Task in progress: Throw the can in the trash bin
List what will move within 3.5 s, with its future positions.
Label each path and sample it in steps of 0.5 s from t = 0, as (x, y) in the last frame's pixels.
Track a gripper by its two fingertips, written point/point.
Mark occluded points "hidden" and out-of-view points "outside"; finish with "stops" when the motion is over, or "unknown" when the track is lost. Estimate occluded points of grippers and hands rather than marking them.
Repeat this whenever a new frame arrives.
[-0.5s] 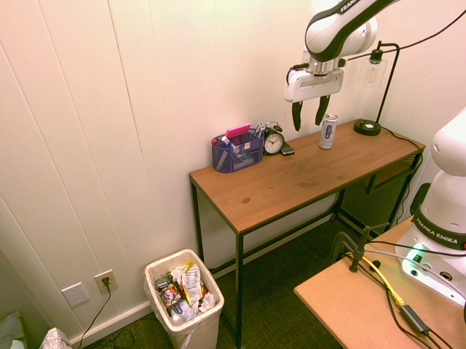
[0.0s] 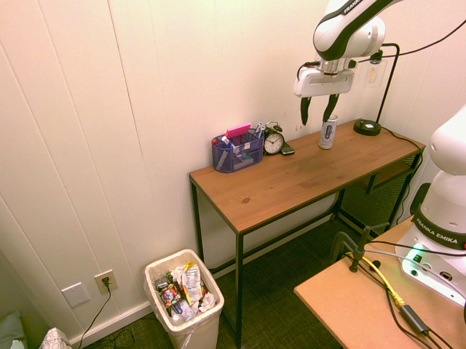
silver beverage can: (328, 132) (328, 132) (328, 132) (328, 132) (328, 132) (305, 124) (239, 152) (197, 178)
robot gripper: (304, 125)/(325, 122) (310, 123)/(330, 122) (315, 122)/(335, 121) (320, 121)/(338, 121) (323, 124)/(337, 123) (299, 117)/(314, 115) (230, 146)/(246, 138) (189, 174)/(203, 164)

